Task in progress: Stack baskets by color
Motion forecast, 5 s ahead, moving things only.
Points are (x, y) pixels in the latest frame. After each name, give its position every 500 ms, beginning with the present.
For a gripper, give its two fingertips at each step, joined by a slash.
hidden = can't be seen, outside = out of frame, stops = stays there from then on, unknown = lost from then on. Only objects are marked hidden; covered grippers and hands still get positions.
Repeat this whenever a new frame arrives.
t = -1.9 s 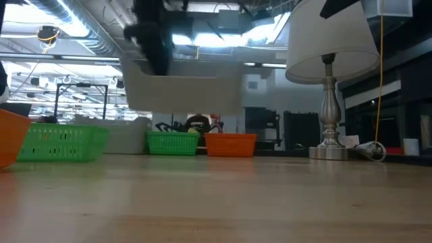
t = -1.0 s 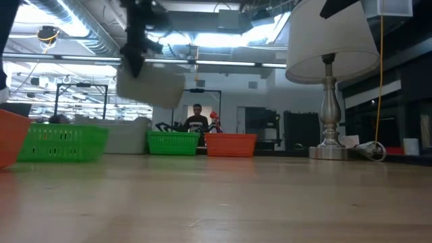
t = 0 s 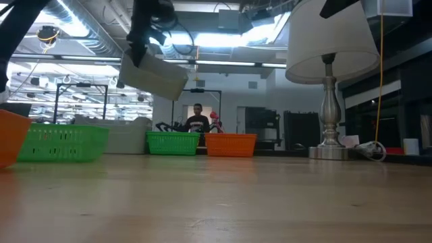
gray plastic basket: (153, 76) (148, 76) (110, 82) (119, 90) (118, 105) (115, 113) (116, 113) (118, 119) (121, 127) (120, 127) (117, 127)
green slotted basket: (173, 143) (173, 143) (173, 143) (176, 143) (177, 143) (177, 143) (177, 143) (179, 143) (183, 143) stops
robot's left gripper: (137, 66)/(137, 66) (127, 66)/(127, 66) (94, 68)/(94, 68) (104, 80)/(104, 80) (112, 82)/(112, 83) (110, 77)/(109, 79) (85, 84)/(83, 85) (86, 95)/(84, 96) (106, 95)/(106, 96) (121, 113)/(121, 113) (93, 119)/(93, 120)
robot's right gripper: (322, 16)/(325, 17) (325, 36)/(328, 36) (311, 25)/(314, 26) (312, 26)/(314, 27) (313, 27)/(315, 27) (313, 27)/(315, 28) stops

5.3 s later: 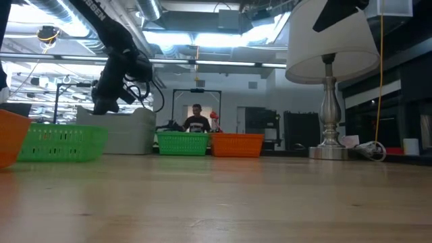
robot's left gripper: (94, 119)/(94, 119) (107, 108)/(107, 108) (104, 123)/(104, 123) (107, 125)/(107, 125) (129, 105)/(129, 105) (180, 118)/(180, 118) (170, 146)/(170, 146) (175, 139)/(175, 139) (173, 141)/(173, 141) (173, 125)/(173, 125) (124, 97)/(124, 97)
robot's right gripper: (315, 30)/(317, 31) (315, 30)/(317, 31) (316, 31)/(318, 31) (316, 31)/(318, 31) (316, 31)/(318, 31) (316, 31)/(318, 31) (316, 31)/(318, 31) (316, 31)/(318, 31) (316, 31)/(318, 31) (306, 29)/(308, 31) (252, 94)/(254, 94)

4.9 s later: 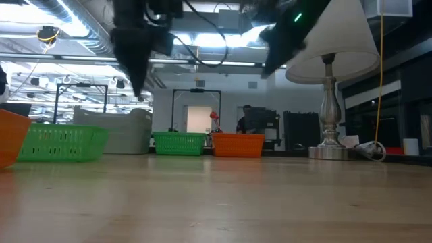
green slotted basket: (61, 142) (61, 142) (61, 142) (61, 142) (61, 142) (61, 142) (188, 146) (243, 147) stops
orange slotted basket: (1, 138) (1, 138) (1, 138) (1, 138) (1, 138) (1, 138) (1, 138) (1, 138) (5, 138) (46, 140) (138, 144)
robot's left gripper: (139, 96)/(139, 96) (86, 96)/(86, 96) (95, 80)/(95, 80) (95, 80)/(95, 80) (74, 90)/(74, 90) (47, 114)/(45, 112) (195, 111)/(195, 111) (79, 94)/(79, 94) outside (87, 156)/(87, 156) (199, 104)/(199, 104)
robot's right gripper: (263, 76)/(266, 76) (236, 130)/(238, 130) (229, 144)/(231, 144) (227, 145)/(229, 146) (232, 110)/(233, 111) (249, 67)/(250, 70) (251, 64)/(252, 66) (259, 72)/(261, 74) stops

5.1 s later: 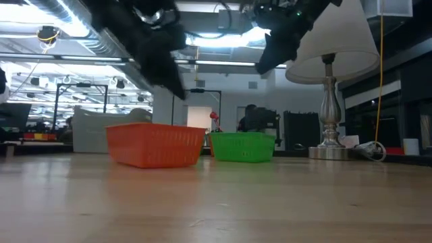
green slotted basket: (243, 147) (243, 147) (243, 147) (245, 146) (248, 144) (252, 147) stops
orange slotted basket: (156, 145) (156, 145) (156, 145) (157, 145) (158, 145) (183, 112) (213, 72) (234, 101) (234, 116) (233, 121) (234, 130)
robot's left gripper: (188, 98)/(188, 98) (137, 80)/(137, 80) (130, 87)/(130, 87) (129, 88)/(129, 88) (129, 88)/(129, 88) (130, 88)/(130, 88) (122, 92)/(122, 92) (105, 67)/(105, 67) (104, 71)/(104, 71) (91, 39)/(91, 39) (91, 43)/(91, 43)
robot's right gripper: (258, 72)/(259, 74) (196, 77)/(198, 80) (172, 93)/(178, 97) (172, 119)/(185, 127) (176, 143)/(190, 150) (161, 106)/(161, 106) (214, 56)/(214, 56) (233, 90)/(233, 90) (233, 105)/(233, 105) (231, 110)/(231, 110) (230, 109)/(231, 108)

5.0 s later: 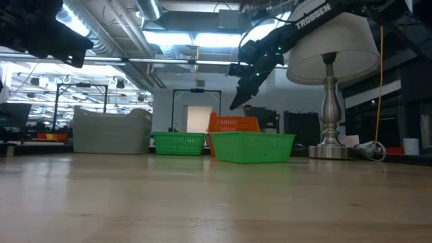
green slotted basket: (252, 147) (252, 147) (252, 147) (252, 147) (252, 147) (252, 147) (252, 147) (252, 147) (252, 147) (258, 147) (264, 148)
orange slotted basket: (234, 130) (234, 130) (234, 130) (233, 134) (233, 140) (233, 142) (235, 142) stops
robot's left gripper: (91, 43)/(91, 43) (88, 58)/(88, 58) (104, 63)/(104, 63) (103, 70)/(103, 70) (103, 70)/(103, 70) (102, 70)/(102, 70) (101, 70)/(101, 70) stops
robot's right gripper: (230, 109)/(231, 108) (232, 107)/(233, 104) (229, 116)/(231, 113) (226, 124)/(229, 121) (227, 125)/(229, 122) (220, 118)/(222, 115) (226, 134)/(228, 133) (230, 137)/(232, 135) (233, 128)/(233, 126) (264, 125)/(262, 127) (262, 126)/(258, 127)

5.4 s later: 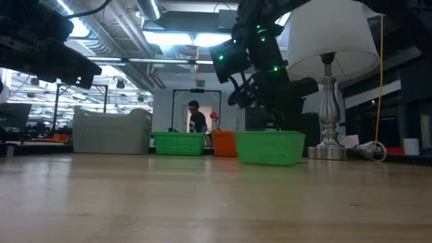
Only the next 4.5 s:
green slotted basket: (269, 148) (266, 148) (238, 148) (238, 147) (238, 146) (210, 113) (174, 42) (173, 36) (178, 65) (183, 93)
robot's right gripper: (296, 137)/(291, 136) (258, 135)/(254, 137) (213, 109)/(211, 108) (277, 126)/(269, 127) (285, 150)/(276, 149) (248, 126)/(248, 126) (171, 57)/(171, 57) (184, 42)/(184, 42) (184, 83)/(184, 83) (191, 107)/(191, 107)

